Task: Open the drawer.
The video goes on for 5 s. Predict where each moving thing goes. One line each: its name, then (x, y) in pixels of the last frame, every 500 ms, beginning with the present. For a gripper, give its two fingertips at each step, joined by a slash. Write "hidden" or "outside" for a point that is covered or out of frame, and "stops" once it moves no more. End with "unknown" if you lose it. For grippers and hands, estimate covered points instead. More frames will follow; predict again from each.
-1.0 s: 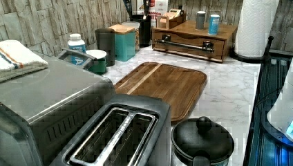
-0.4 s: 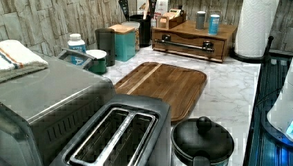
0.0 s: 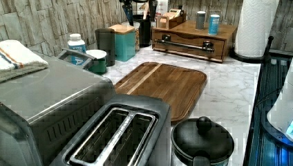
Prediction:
black robot gripper: (132, 26)/(154, 21) (140, 31)/(153, 26) (151, 30)/(163, 25) (163, 29)/(173, 23) (170, 33)/(179, 26) (171, 40)/(179, 32) (168, 44)/(177, 36) (168, 47)/(176, 39) (168, 51)/(176, 42) (168, 54)/(175, 46) (168, 52)/(172, 46)

